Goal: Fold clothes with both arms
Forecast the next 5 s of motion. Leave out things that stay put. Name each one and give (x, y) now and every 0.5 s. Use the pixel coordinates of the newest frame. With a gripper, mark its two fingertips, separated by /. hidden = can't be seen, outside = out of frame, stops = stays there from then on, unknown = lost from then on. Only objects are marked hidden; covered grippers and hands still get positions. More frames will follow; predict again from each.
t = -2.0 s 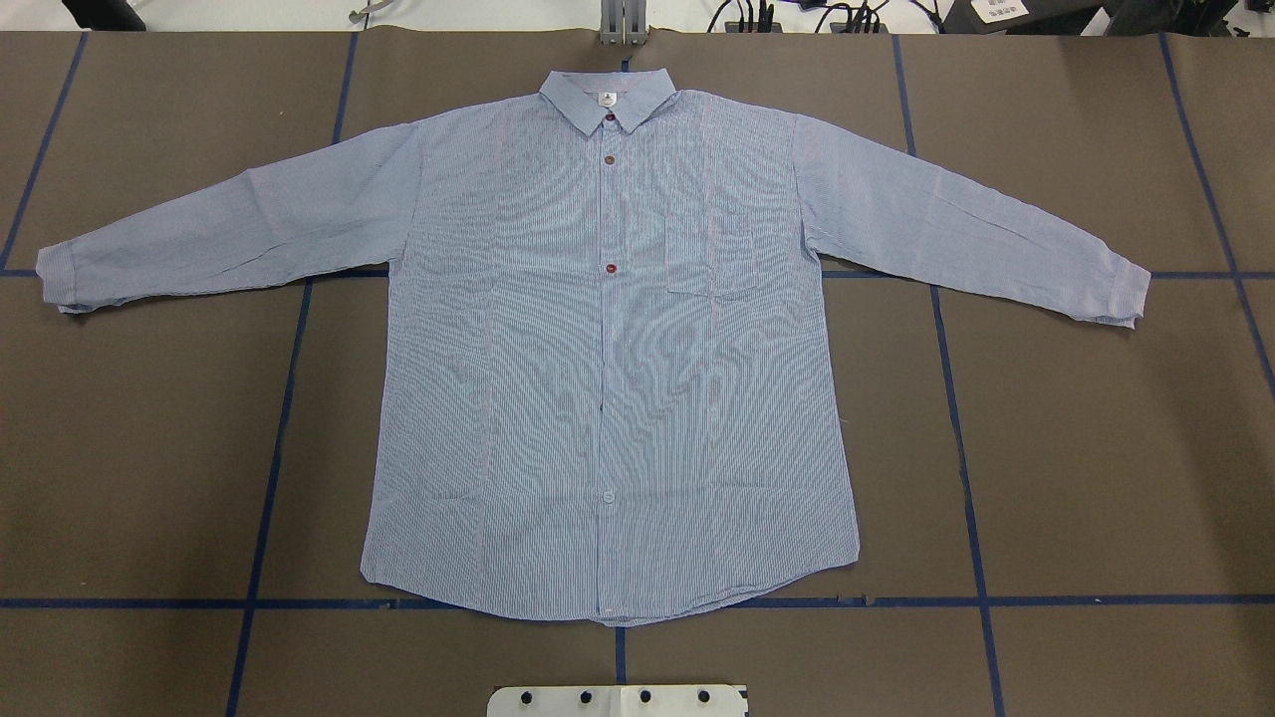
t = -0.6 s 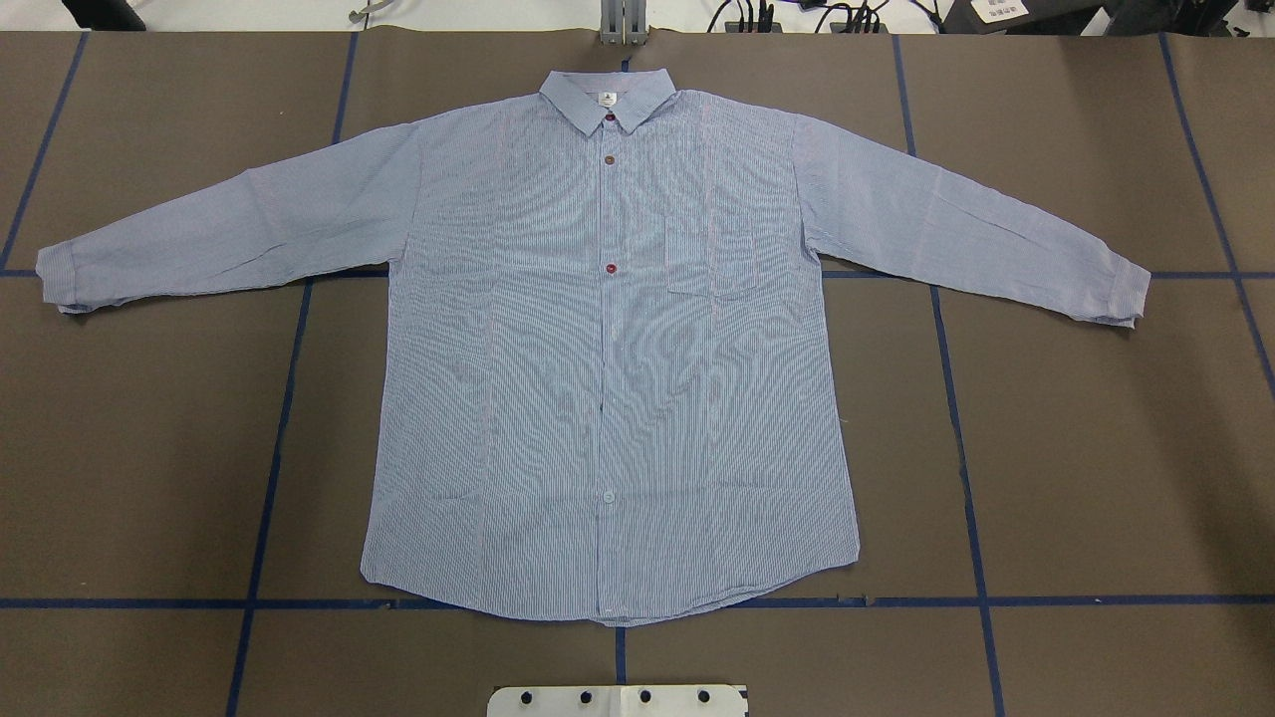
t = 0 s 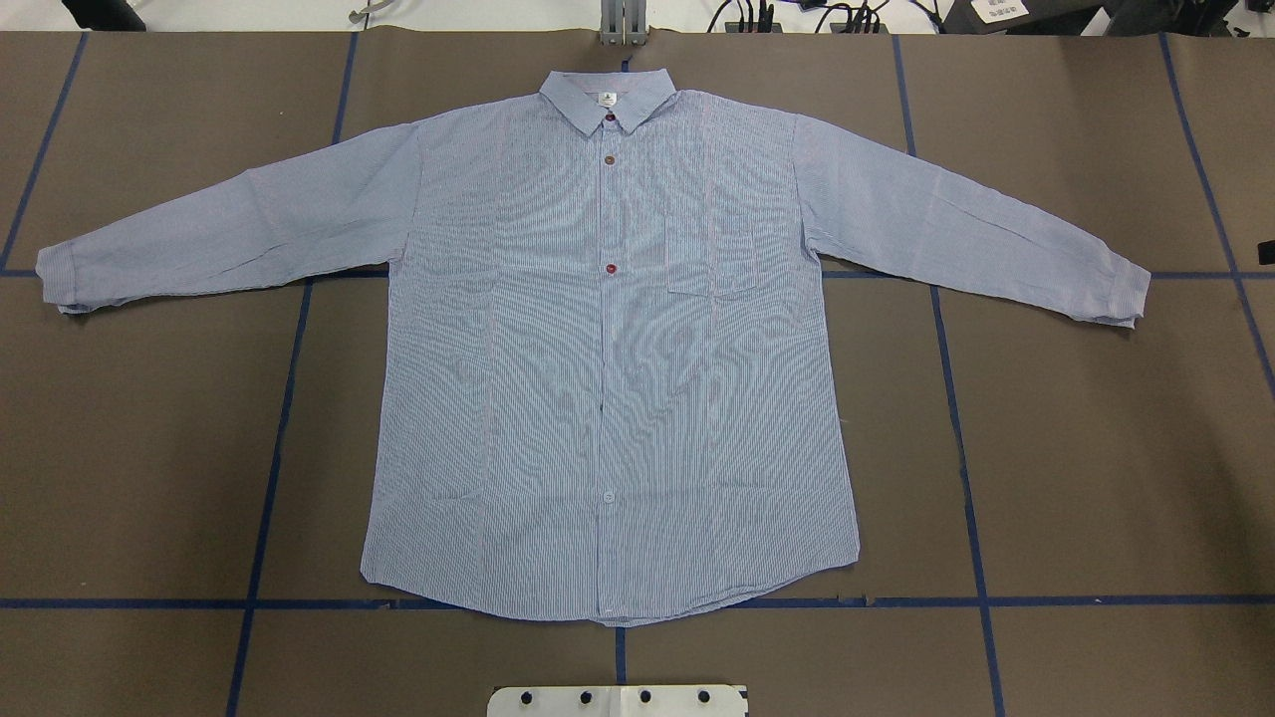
blue striped shirt: (604, 335) (604, 335) (604, 335) (604, 335) (604, 335) (601, 335) (595, 335) (585, 336) (568, 341) stops
robot's right gripper: (1262, 254)/outside (1156, 278)/(1219, 278) (1093, 306)/(1152, 311) (1102, 313)/(1152, 317) (1112, 314)/(1135, 316) (1114, 307)/(1115, 307) (1033, 244)/(1033, 244) (805, 186)/(805, 186) (634, 138)/(634, 138) (537, 149)/(538, 149) (487, 199)/(497, 201)

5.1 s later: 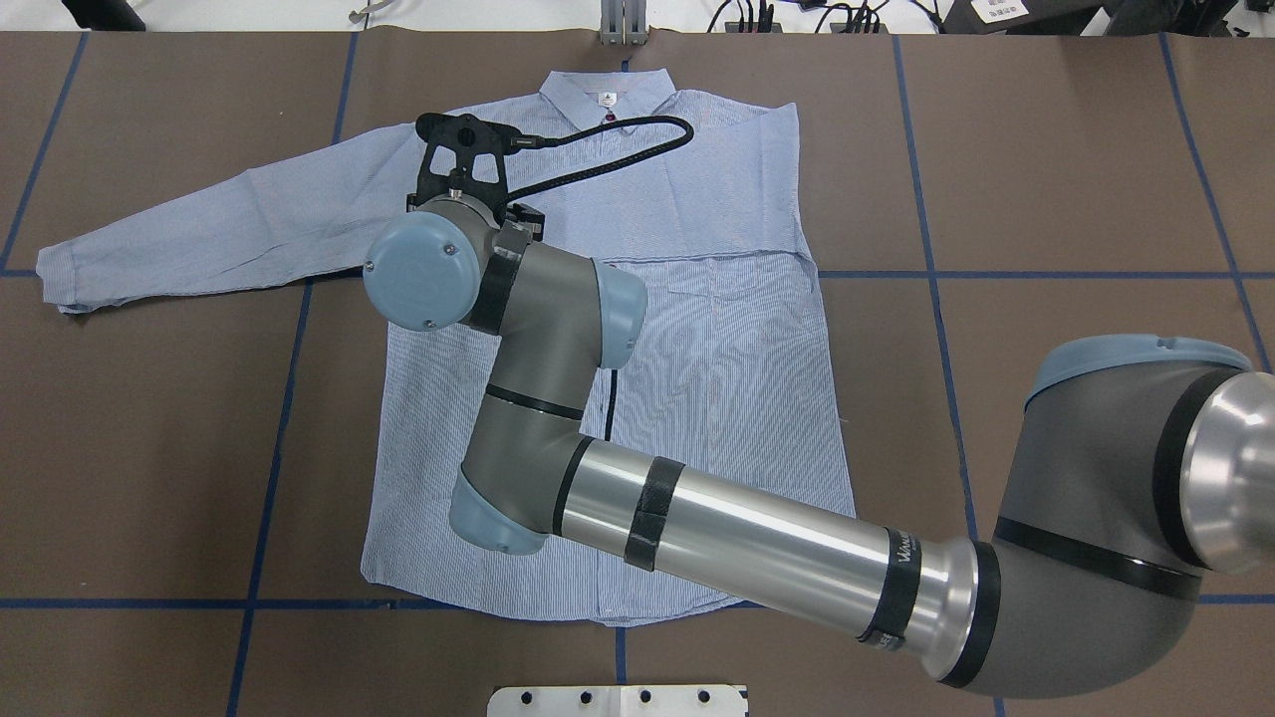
robot's left gripper: outside outside outside outside outside/(1, 276) outside/(36, 296) (15, 292)/(60, 296) (38, 286)/(77, 290) (53, 293)/(82, 296) (87, 289)/(87, 289) (141, 257)/(141, 257)
robot's right gripper: (474, 202)/(498, 206) (432, 185)/(509, 196) (574, 159)/(652, 168) (829, 155)/(909, 152) (1098, 182)/(1175, 163) (1182, 196)/(1257, 174) stops

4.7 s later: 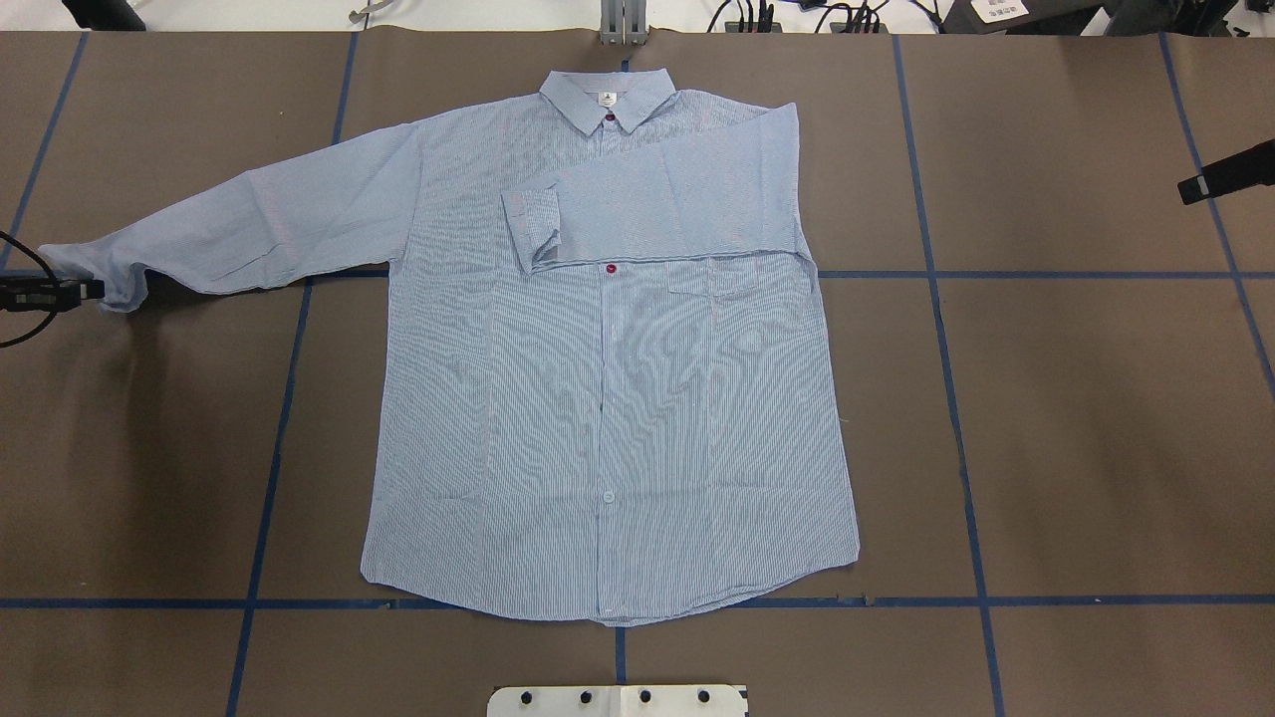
blue striped shirt: (564, 345) (571, 346) (584, 350) (598, 355) (606, 359) stops
robot's left gripper: (105, 287)/(105, 287) (169, 228)/(170, 228) (335, 149)/(335, 149) (519, 154)/(520, 154) (621, 165)/(622, 165) (662, 219)/(662, 219) (703, 258)/(704, 259) (706, 268)/(771, 273) (642, 277)/(716, 291) (521, 303)/(594, 327) (368, 359)/(442, 379)
robot's right gripper: (1184, 194)/(1259, 172) (1184, 193)/(1259, 171) (1184, 193)/(1259, 172) (1184, 193)/(1259, 172) (1184, 193)/(1259, 172) (1185, 195)/(1260, 174) (1185, 196)/(1260, 175) (1183, 193)/(1259, 173) (1119, 184)/(1194, 178) (954, 259)/(1031, 266) (896, 383)/(975, 396)

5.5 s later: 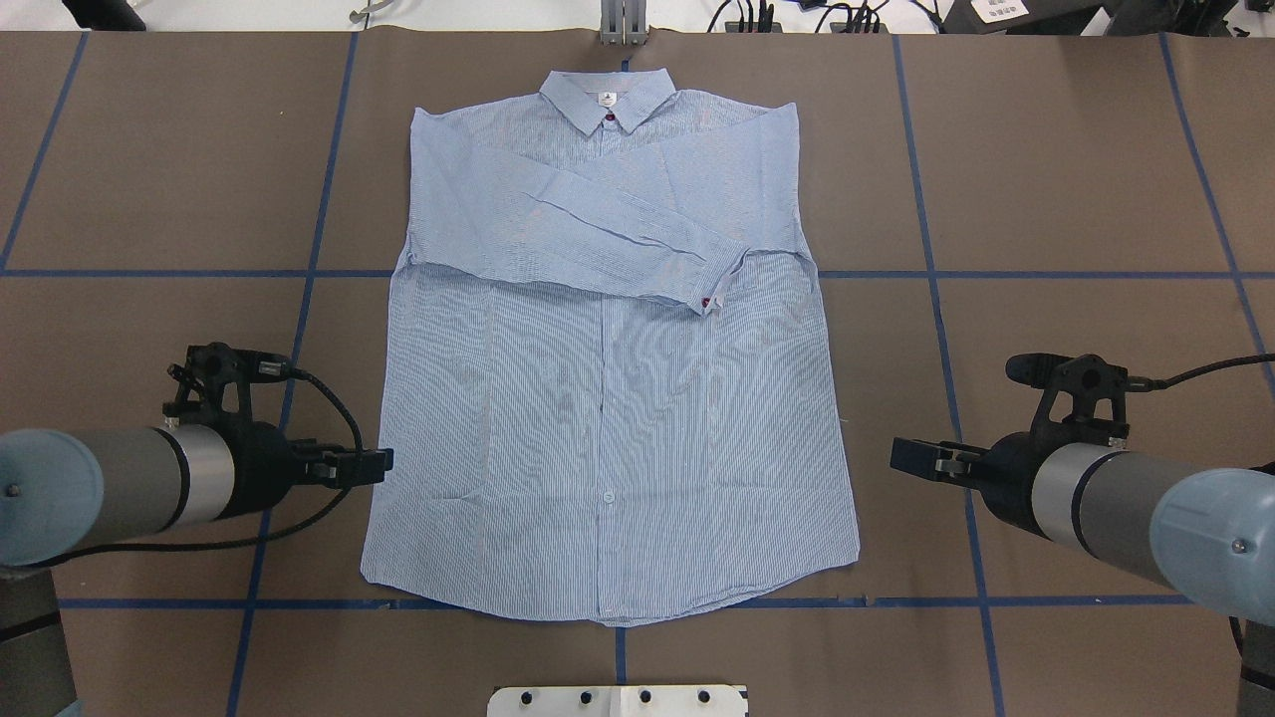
robot's left gripper: (320, 444)/(391, 454) (328, 511)/(401, 512) (353, 534)/(396, 533) (368, 545)/(405, 545) (365, 551)/(401, 550) (364, 556)/(401, 555) (363, 559)/(399, 558) (356, 562)/(393, 562) (359, 566)/(393, 566) (366, 568)/(389, 568) (373, 569)/(381, 569)

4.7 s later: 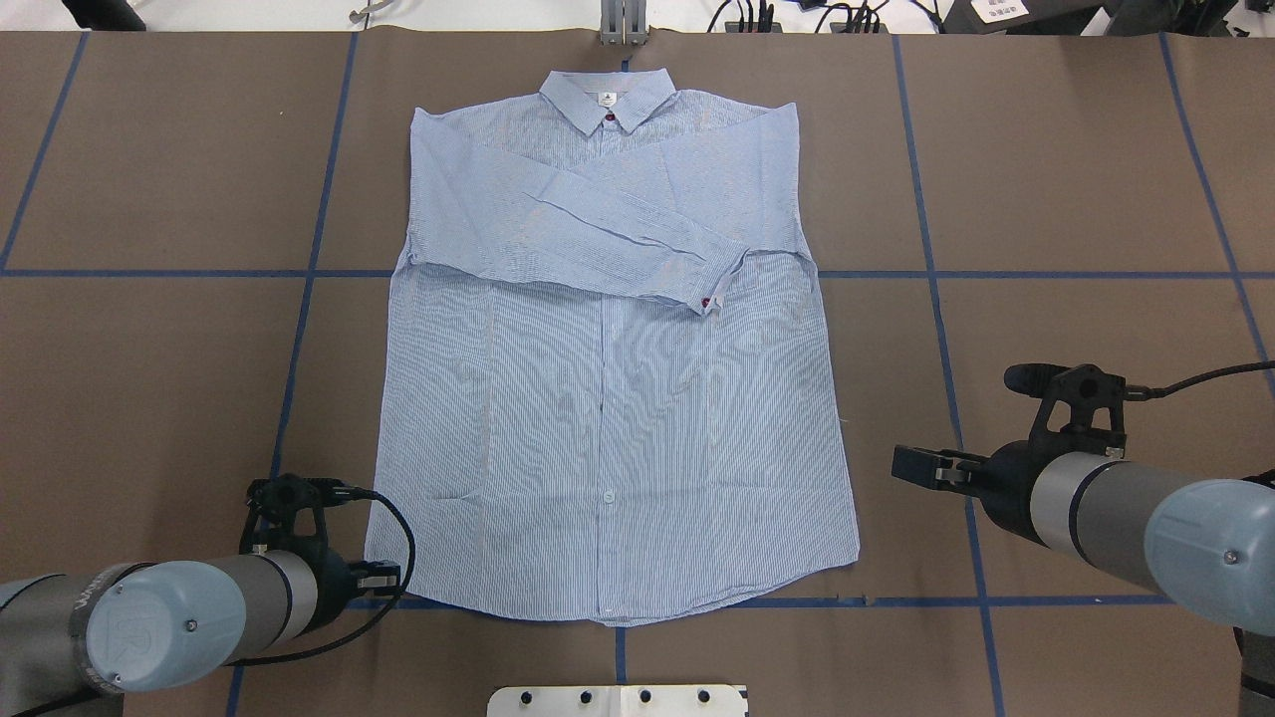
robot's left gripper: (367, 569)/(388, 569) (377, 568)/(378, 568) (385, 567)/(387, 567) (388, 561)/(390, 561) (394, 567)/(395, 567) (395, 567)/(396, 567) (398, 567)/(399, 567) stops
robot's right gripper: (898, 456)/(979, 466) (899, 456)/(979, 466) (891, 471)/(970, 484) (871, 504)/(940, 525) (831, 523)/(868, 536) (832, 526)/(868, 539) (842, 531)/(866, 539) (844, 535)/(863, 542) (840, 540)/(861, 547) (841, 548)/(859, 553) (849, 545)/(851, 546)

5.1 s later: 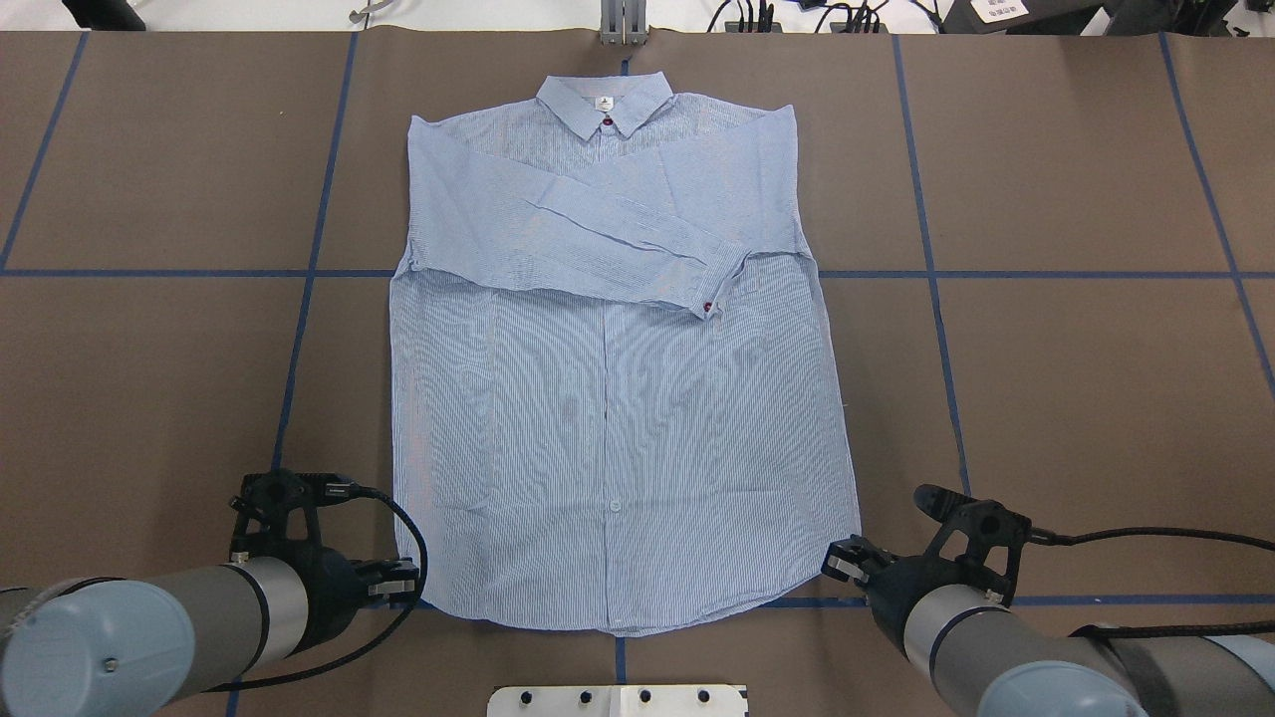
blue striped shirt: (614, 368) (608, 470) (603, 431) (602, 394) (603, 366) (604, 347) (606, 340) stops
robot's left gripper: (408, 568)/(409, 568) (347, 635)/(348, 635) (361, 512)/(363, 512) (365, 336)/(367, 336) (380, 282)/(382, 282) (405, 269)/(406, 269) (398, 252)/(400, 253) (387, 238)/(389, 238) (367, 217)/(395, 225) (331, 244)/(398, 266) (323, 366)/(387, 381)
robot's right gripper: (853, 545)/(854, 546) (903, 572)/(905, 572) (891, 481)/(893, 482) (833, 340)/(834, 341) (815, 250)/(816, 251) (807, 223)/(808, 224) (822, 205)/(823, 205) (818, 215)/(819, 215) (790, 219)/(830, 227) (772, 204)/(844, 218) (774, 202)/(846, 217)

